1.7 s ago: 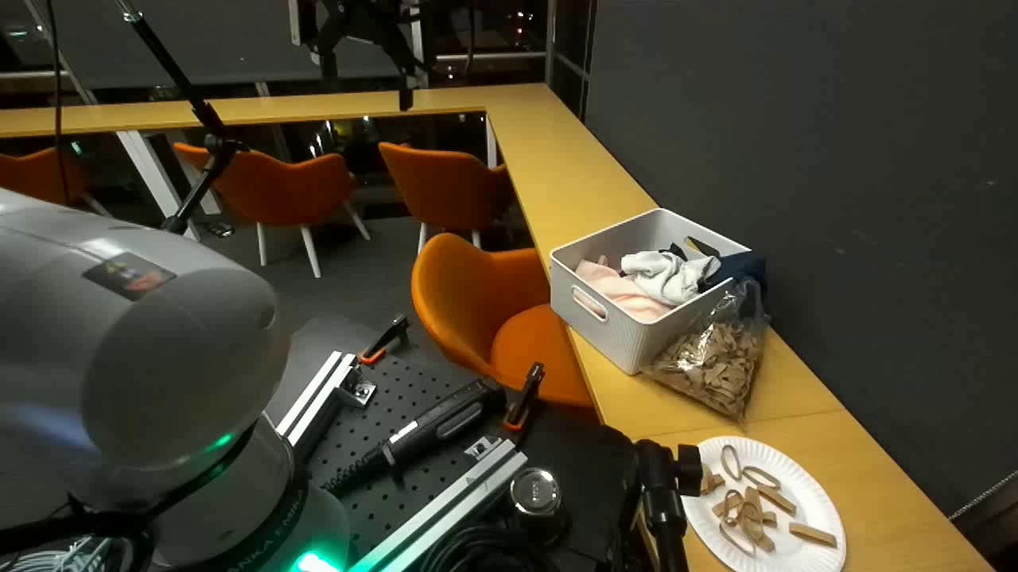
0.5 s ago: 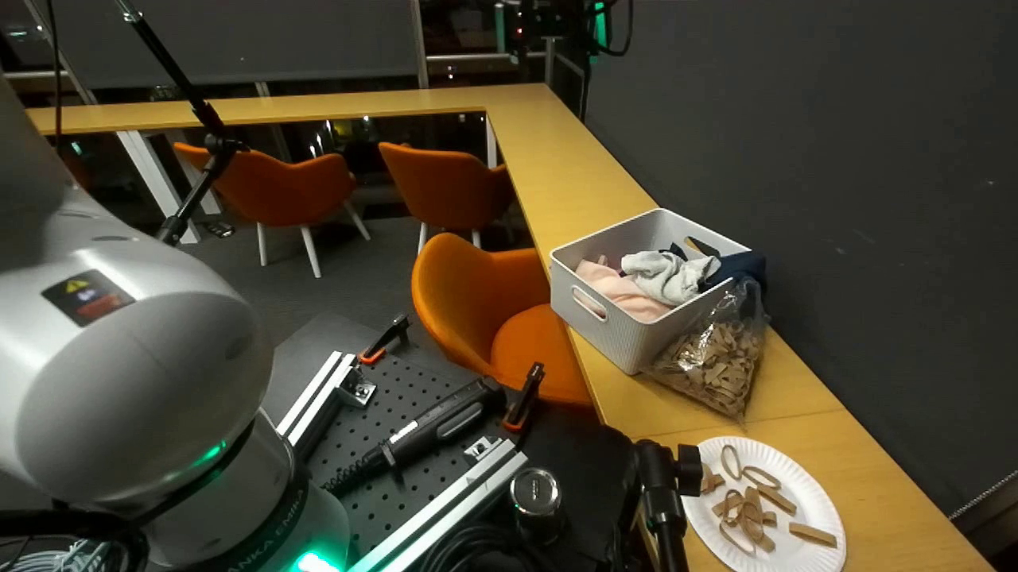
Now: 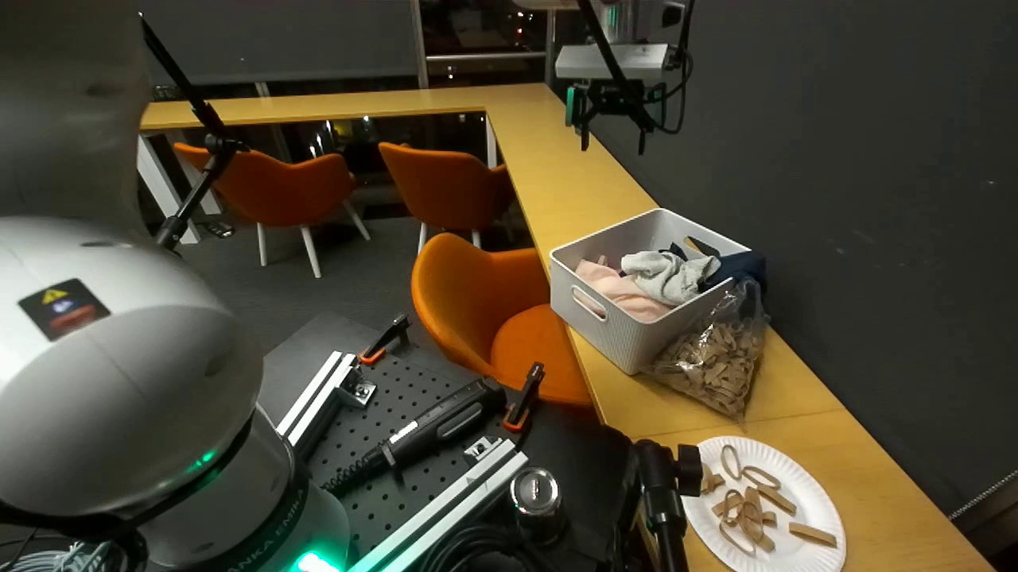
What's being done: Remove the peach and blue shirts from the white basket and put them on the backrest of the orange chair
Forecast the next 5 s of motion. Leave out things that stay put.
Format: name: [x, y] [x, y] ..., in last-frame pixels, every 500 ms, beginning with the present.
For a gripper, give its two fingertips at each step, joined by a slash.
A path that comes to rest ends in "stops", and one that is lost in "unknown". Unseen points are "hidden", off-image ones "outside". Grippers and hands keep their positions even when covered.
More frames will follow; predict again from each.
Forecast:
gripper: [641, 152]/[589, 149] [640, 199]/[593, 195] [635, 222]/[590, 219] [636, 237]/[592, 233] [645, 249]/[604, 247] [645, 268]/[604, 267] [643, 280]/[603, 279] [637, 288]/[600, 285] [629, 293]/[612, 291] [627, 280]/[625, 280] [642, 244]/[641, 243]

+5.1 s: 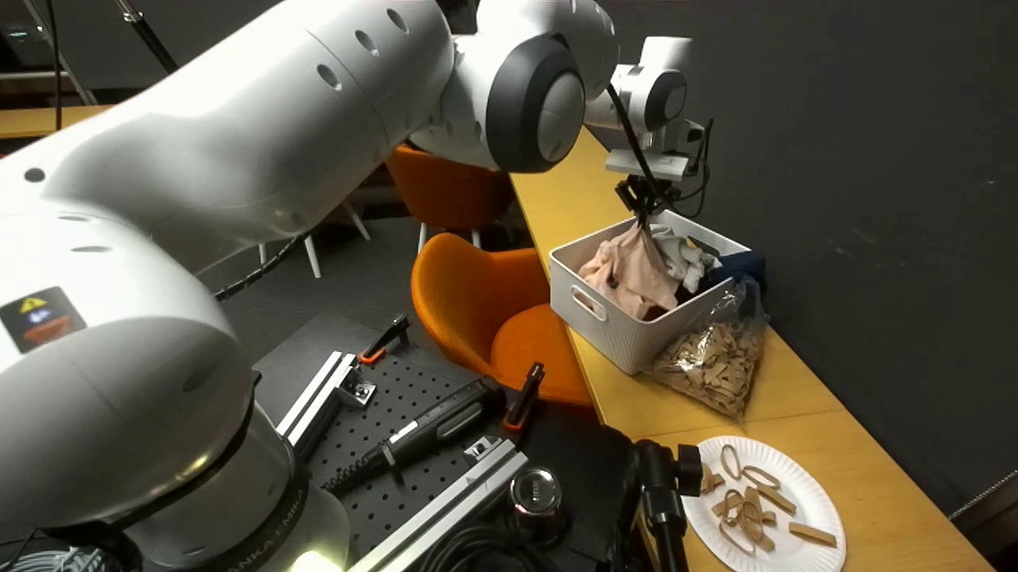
peach shirt: [630, 275] [609, 244] [554, 219] [508, 202] [503, 218] [499, 234] [475, 241] [447, 246] [424, 251] [420, 258] [425, 281]
gripper: [644, 228]/[643, 228] [629, 180]/[628, 180] [572, 135]/[571, 135] [490, 127]/[489, 128] [471, 130]/[470, 130] [493, 169]/[492, 169] [460, 184]/[459, 184] [428, 184]/[427, 184] [404, 190]/[403, 190] [391, 186]/[387, 187] [398, 173]/[380, 177]

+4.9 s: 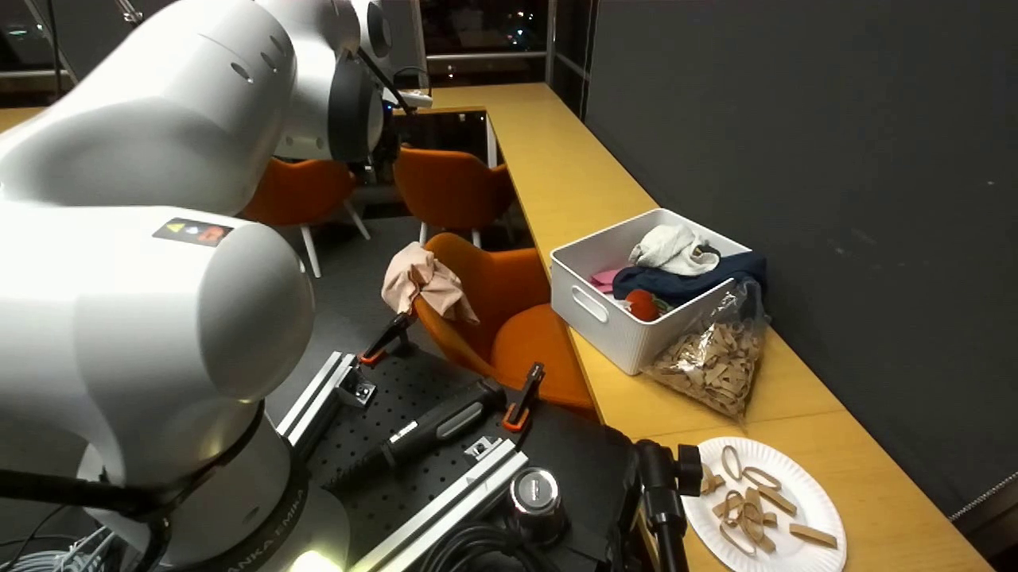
gripper: [391, 179]/[377, 182] [446, 145]/[419, 155] [545, 108]/[510, 120] [652, 110]/[607, 118] [686, 176]/[640, 174] [684, 227]/[642, 219] [679, 239]/[639, 231] [670, 251]/[632, 242] [672, 254]/[635, 244] [677, 262]/[641, 252] [674, 271]/[654, 265]

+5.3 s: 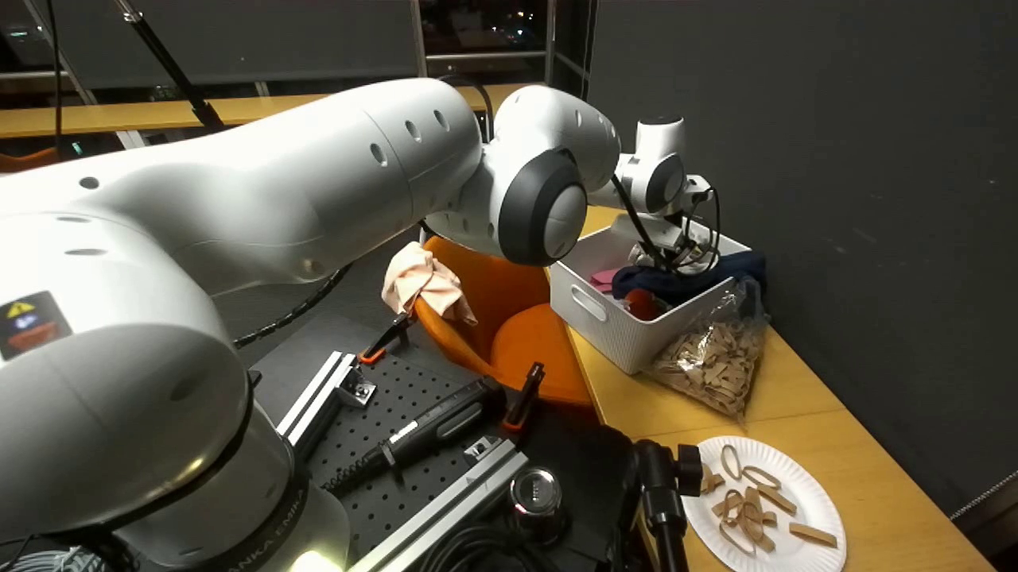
dark blue shirt: [700, 278] [700, 279] [700, 279] [700, 279] [698, 278] [696, 275] [685, 257] [651, 249] [608, 243] [582, 240] [551, 248]
light grey cloth: [673, 251] [673, 251] [673, 251] [673, 251] [673, 251] [672, 251] [661, 255] [655, 251] [650, 245] [647, 243] [640, 244]
gripper: [669, 272]/[659, 269] [675, 289]/[646, 281] [671, 289]/[644, 281] [659, 293]/[652, 291] [660, 286]/[660, 286] [685, 256]/[685, 256] [655, 200]/[654, 200] [579, 164]/[578, 164] [528, 147]/[528, 147] [490, 163]/[489, 163] [440, 195]/[439, 195]

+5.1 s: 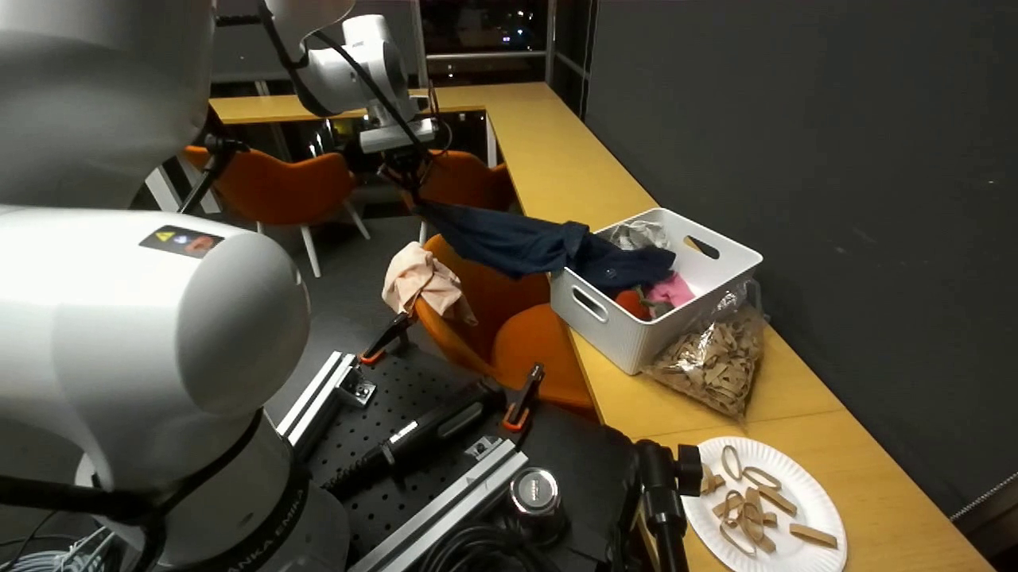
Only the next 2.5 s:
dark blue shirt: [542, 249] [484, 253] [464, 270] [488, 288] stops
gripper: [420, 200]/[419, 201] [350, 206]/[349, 206] [308, 207]/[304, 208] [341, 174]/[311, 180] [426, 129]/[380, 140] [545, 77]/[495, 87]

